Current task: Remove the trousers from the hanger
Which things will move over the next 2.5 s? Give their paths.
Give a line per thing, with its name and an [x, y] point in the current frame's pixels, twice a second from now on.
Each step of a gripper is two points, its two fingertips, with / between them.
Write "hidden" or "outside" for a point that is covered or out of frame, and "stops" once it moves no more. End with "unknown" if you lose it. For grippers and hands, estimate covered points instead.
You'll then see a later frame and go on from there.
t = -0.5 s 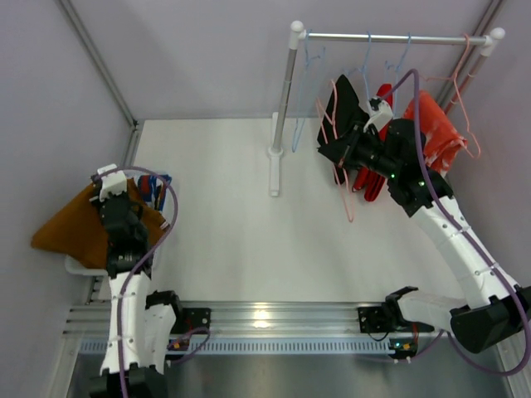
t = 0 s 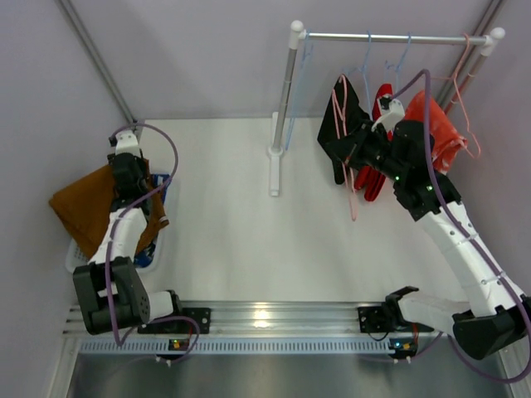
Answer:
pink wire hanger: [345, 148] [358, 134] [351, 112] [334, 86] [329, 89] [321, 97]
robot's left gripper: [121, 170]/[133, 168] [129, 145]/[162, 146] [139, 141]/[172, 146] [142, 144]/[173, 145] [141, 145]/[172, 144] [143, 134]/[172, 131]
robot's right gripper: [328, 145]/[328, 145] [348, 133]/[348, 133] [333, 105]/[333, 105] [318, 83]/[318, 83] [314, 88]/[316, 89] [317, 91]/[337, 99]

